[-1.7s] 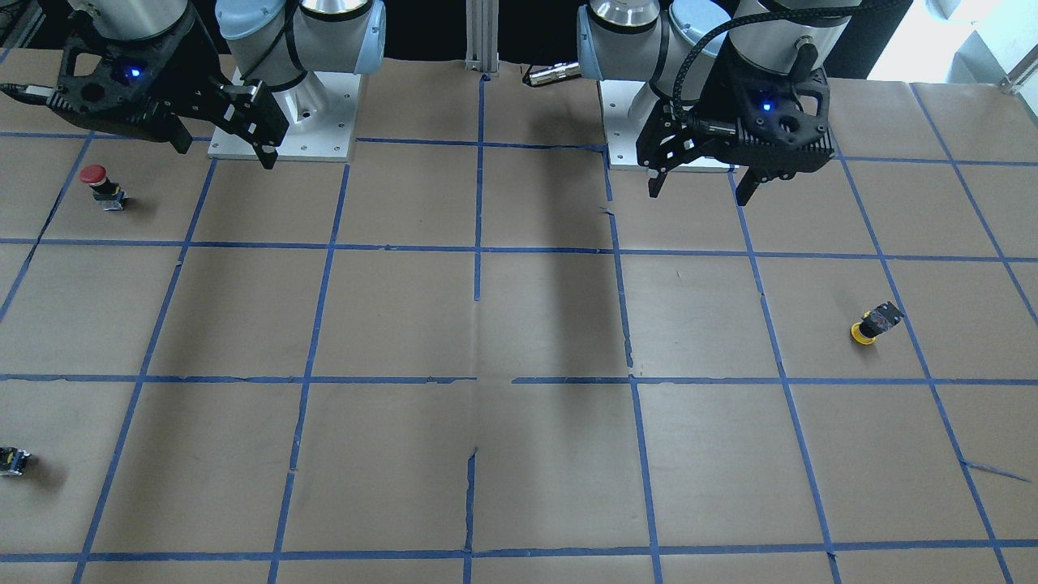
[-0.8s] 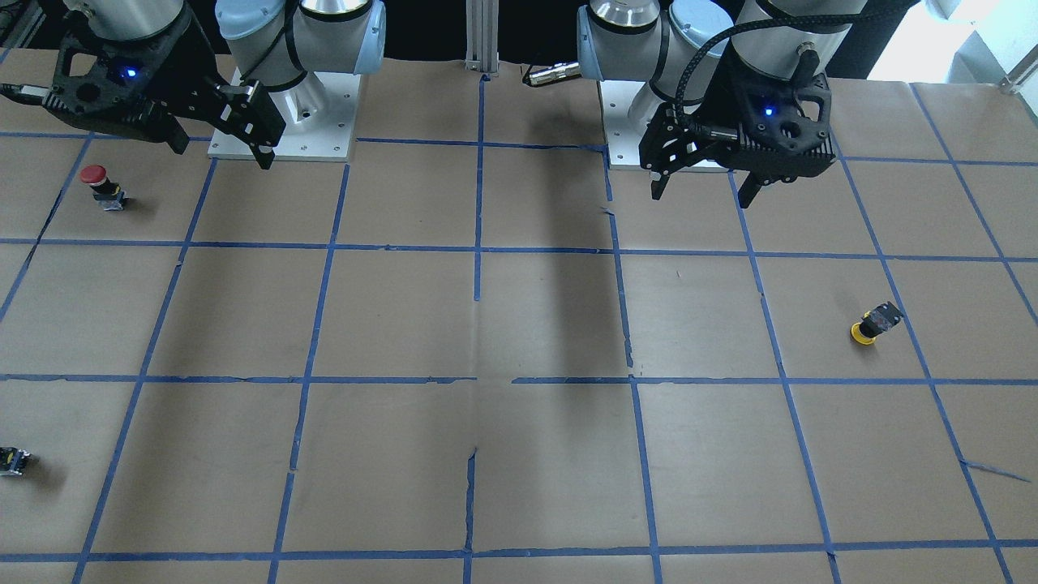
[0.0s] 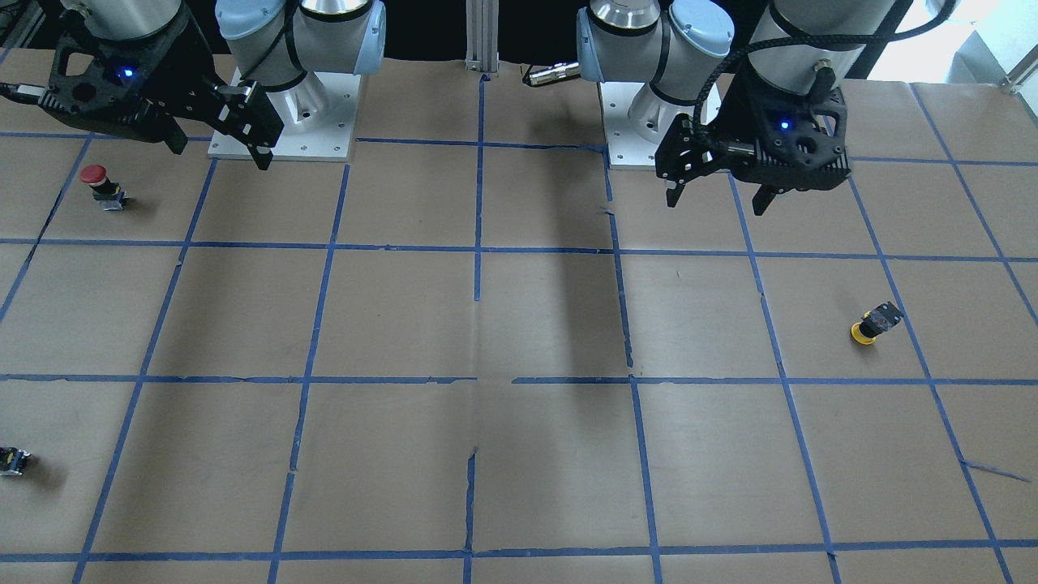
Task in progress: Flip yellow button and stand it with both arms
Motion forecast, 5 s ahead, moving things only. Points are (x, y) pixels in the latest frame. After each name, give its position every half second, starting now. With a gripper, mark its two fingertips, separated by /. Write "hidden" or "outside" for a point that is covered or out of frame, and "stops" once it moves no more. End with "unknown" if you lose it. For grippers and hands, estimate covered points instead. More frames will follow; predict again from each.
yellow push button: (876, 323) (876, 323) (876, 323) (876, 323) (876, 323) (876, 323) (862, 319) (831, 311) (801, 303) (728, 274) (595, 217)
robot's left gripper: (779, 215)/(703, 210) (886, 245)/(816, 242) (929, 283)/(866, 269) (951, 329)/(895, 295) (919, 334)/(876, 290) (905, 332)/(864, 290) (893, 334)/(856, 296) (887, 332)/(867, 312) (874, 327)/(855, 308) (746, 287)/(731, 266) (586, 215)/(578, 189)
robot's right gripper: (263, 163)/(185, 149) (262, 163)/(184, 148) (262, 159)/(184, 144) (264, 158)/(186, 143) (259, 157)/(180, 142) (262, 160)/(184, 145) (263, 163)/(186, 148) (263, 164)/(186, 148) (267, 161)/(190, 146) (270, 156)/(192, 141) (290, 164)/(225, 145)

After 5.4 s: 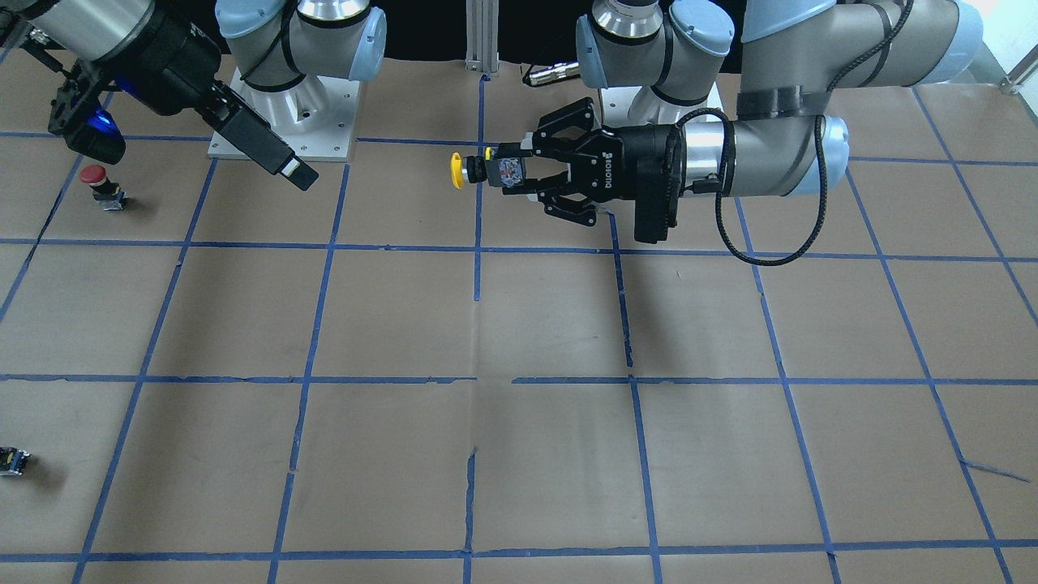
yellow push button: (488, 170) (450, 151) (442, 147) (436, 144) (435, 143) (434, 142) (432, 141) (431, 141) (430, 141) (349, 165) (266, 190)
robot's left gripper: (509, 185)/(504, 154) (466, 167)/(464, 133) (452, 157)/(449, 122) (451, 158)/(448, 123) (449, 159)/(447, 123) (448, 157)/(446, 121) (448, 154)/(446, 118) (448, 154)/(446, 118) (451, 162)/(448, 111) (470, 180)/(465, 100) (513, 197)/(499, 127)
robot's right gripper: (309, 181)/(276, 148) (343, 165)/(335, 124) (382, 169)/(372, 129) (395, 168)/(384, 125) (415, 162)/(402, 119) (414, 164)/(402, 121) (418, 159)/(409, 128) (416, 156)/(411, 137) (413, 158)/(408, 138) (359, 184)/(355, 166) (271, 206)/(253, 199)

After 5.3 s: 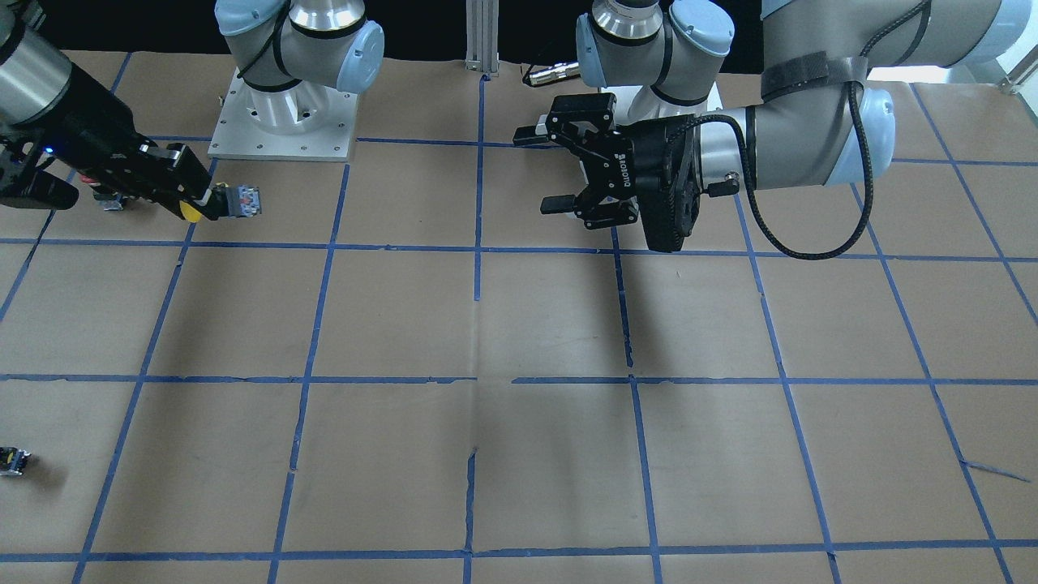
yellow push button: (222, 203) (154, 237) (86, 272) (65, 292) (57, 308) (53, 320) (59, 320) stops
robot's left gripper: (535, 200)/(513, 137) (606, 228)/(561, 185) (683, 231)/(618, 208) (721, 220)/(642, 208) (754, 207)/(671, 201) stops
robot's right gripper: (219, 213)/(195, 212) (134, 244)/(103, 255) (93, 270)/(62, 286) (68, 299)/(39, 316) (56, 310)/(29, 327) (62, 313)/(36, 331) (68, 314)/(42, 332) (81, 295)/(27, 333) (53, 274)/outside (63, 244)/outside (118, 214)/(43, 214)

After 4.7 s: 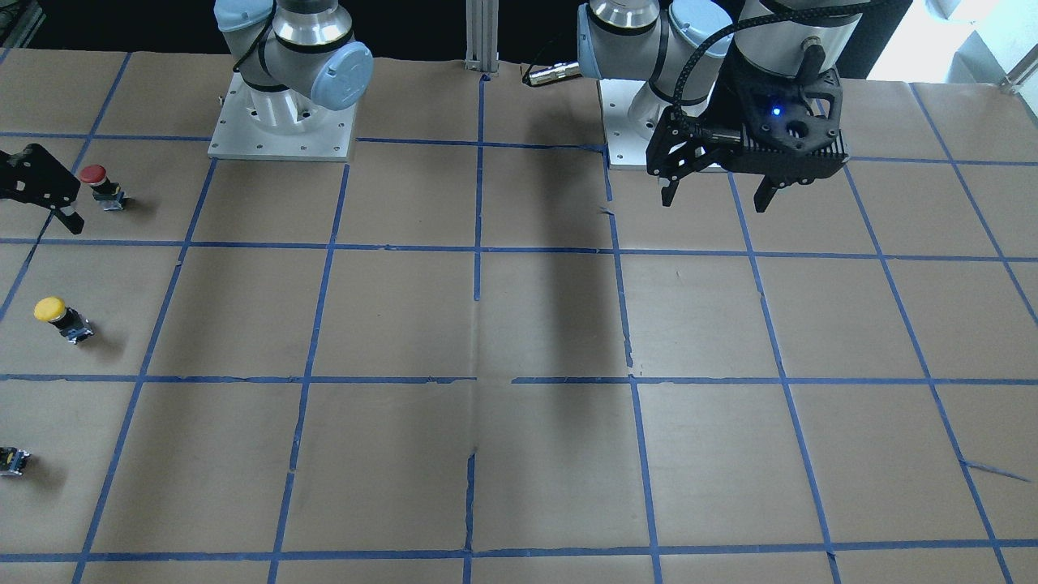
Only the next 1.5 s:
robot's right gripper: (78, 231)/(1, 246) (153, 201)/(78, 189) (261, 158)/(186, 139) (283, 155)/(209, 136)

